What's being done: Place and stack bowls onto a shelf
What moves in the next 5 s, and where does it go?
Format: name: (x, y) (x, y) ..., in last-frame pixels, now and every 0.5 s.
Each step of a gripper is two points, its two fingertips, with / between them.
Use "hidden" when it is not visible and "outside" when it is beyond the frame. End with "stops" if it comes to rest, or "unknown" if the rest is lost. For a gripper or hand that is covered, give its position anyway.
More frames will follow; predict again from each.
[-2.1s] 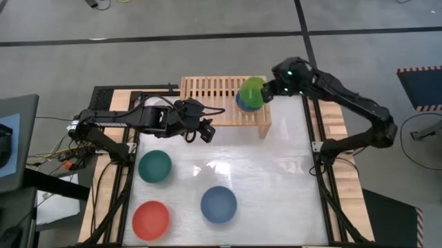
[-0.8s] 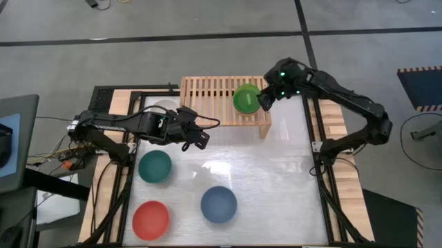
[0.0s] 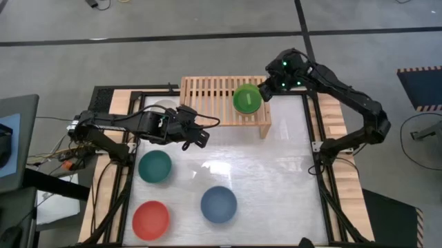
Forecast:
large blue bowl: (219, 205) (219, 205) (219, 205) (219, 205) (219, 205) (219, 205) (219, 205) (219, 207) (218, 207) (215, 203) (211, 199)
robot's left gripper: (196, 120)/(203, 125) (196, 117)/(203, 122) (195, 114)/(202, 119) (195, 115)/(202, 120) (201, 124)/(207, 130) (206, 148)/(212, 154) (216, 161)/(220, 167) (215, 181)/(216, 188) (216, 175)/(217, 183) (213, 190)/(214, 197) (212, 183)/(212, 183)
robot's right gripper: (258, 86)/(258, 86) (253, 85)/(253, 85) (252, 88)/(252, 88) (254, 82)/(254, 82) (246, 89)/(247, 89) (242, 94)/(242, 94) (246, 110)/(246, 109) (258, 129)/(261, 126) (259, 126)/(264, 122) (258, 130)/(263, 125) (258, 134)/(263, 129)

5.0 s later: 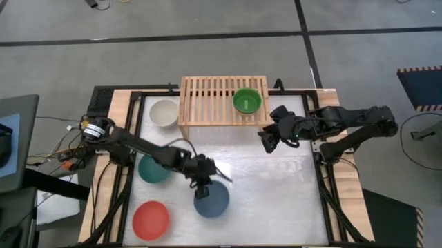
large blue bowl: (211, 199) (205, 116) (202, 93) stops
teal bowl: (155, 167) (155, 167) (155, 167) (155, 167) (155, 167) (155, 167) (155, 167) (155, 167) (155, 167) (159, 159) (166, 146)
robot's left gripper: (212, 183)/(212, 183) (198, 105)/(198, 105) (193, 81)/(193, 81) (190, 73)/(196, 77) (176, 103)/(182, 109) (162, 147)/(166, 154) (158, 156)/(162, 163) (146, 150)/(151, 156) (148, 149)/(152, 153) (153, 155)/(154, 156) (158, 135)/(158, 135)
robot's right gripper: (258, 134)/(263, 129) (267, 116)/(272, 113) (270, 108)/(276, 104) (269, 104)/(274, 99) (236, 129)/(237, 120) (202, 171)/(201, 162) (186, 204)/(182, 196) (185, 193)/(184, 185) (193, 180)/(193, 172) (201, 174)/(202, 167) (234, 128)/(236, 123)

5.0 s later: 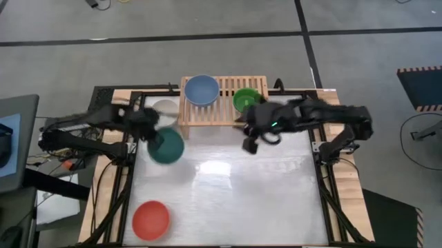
teal bowl: (166, 146) (190, 89) (201, 85) stops
white bowl: (164, 114) (164, 114) (164, 114) (164, 114) (164, 114) (164, 114) (164, 114) (164, 113) (165, 110) (168, 95) (171, 63)
robot's left gripper: (158, 135)/(158, 135) (177, 80)/(177, 80) (189, 75)/(190, 76) (171, 62)/(180, 67) (161, 69)/(169, 74) (161, 89)/(169, 92) (151, 107)/(159, 109) (153, 104)/(157, 105) (154, 110)/(158, 110) (152, 95)/(152, 95) (159, 61)/(159, 61)
robot's right gripper: (234, 128)/(236, 123) (251, 107)/(253, 103) (262, 110)/(265, 106) (272, 104)/(274, 99) (284, 106)/(287, 103) (283, 118)/(286, 115) (275, 112)/(277, 109) (273, 112)/(275, 108) (273, 112)/(275, 108) (273, 109)/(275, 106) (271, 107)/(274, 104)

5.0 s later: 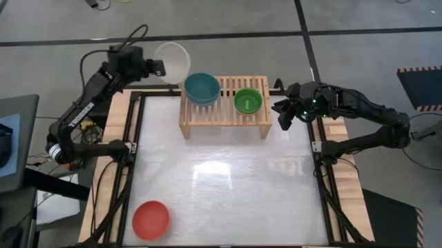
white bowl: (171, 63) (197, 73) (200, 83) stops
robot's left gripper: (159, 61)/(159, 61) (184, 67)/(184, 67) (188, 75)/(188, 75) (187, 75)/(191, 77) (186, 72)/(193, 77) (165, 87)/(173, 94) (163, 144)/(169, 153) (157, 169)/(162, 177) (151, 179)/(153, 188) (153, 189)/(154, 199) (151, 190)/(152, 198)
robot's right gripper: (271, 107)/(274, 104) (270, 109)/(272, 106) (270, 111)/(272, 108) (271, 112)/(274, 109) (270, 111)/(273, 108) (253, 115)/(255, 112) (235, 125)/(236, 121) (235, 127)/(235, 124) stops

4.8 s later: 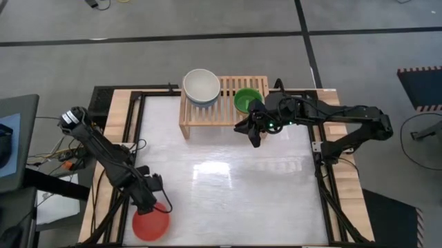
red bowl: (151, 221) (151, 221) (151, 221) (151, 221) (150, 220) (150, 206) (165, 139) (180, 77) (196, 74) (200, 80) (201, 81)
robot's left gripper: (151, 190)/(152, 200) (152, 192)/(152, 192) (156, 181)/(156, 181) (155, 191)/(155, 195) (150, 196)/(150, 205) (150, 197)/(150, 198) (161, 155)/(161, 155) (169, 68)/(169, 68) (187, 68)/(187, 68) (184, 65)/(190, 68) (180, 59)/(187, 65)
robot's right gripper: (235, 130)/(236, 126) (235, 130)/(236, 127) (234, 131)/(235, 127) (234, 128)/(235, 125) (235, 129)/(236, 125) (235, 128)/(236, 124) (236, 122)/(237, 119) (237, 113)/(238, 110) (239, 112)/(241, 109) (239, 111)/(241, 108) (255, 101)/(256, 98)

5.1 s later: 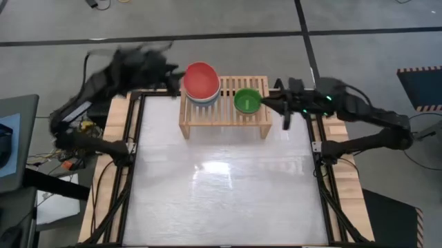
robot's left gripper: (180, 64)/(186, 70) (165, 120)/(165, 123) (170, 135)/(170, 135) (174, 141)/(174, 141) stops
robot's right gripper: (260, 101)/(260, 99) (279, 127)/(279, 127) (281, 139)/(281, 139) (277, 147)/(277, 146) stops

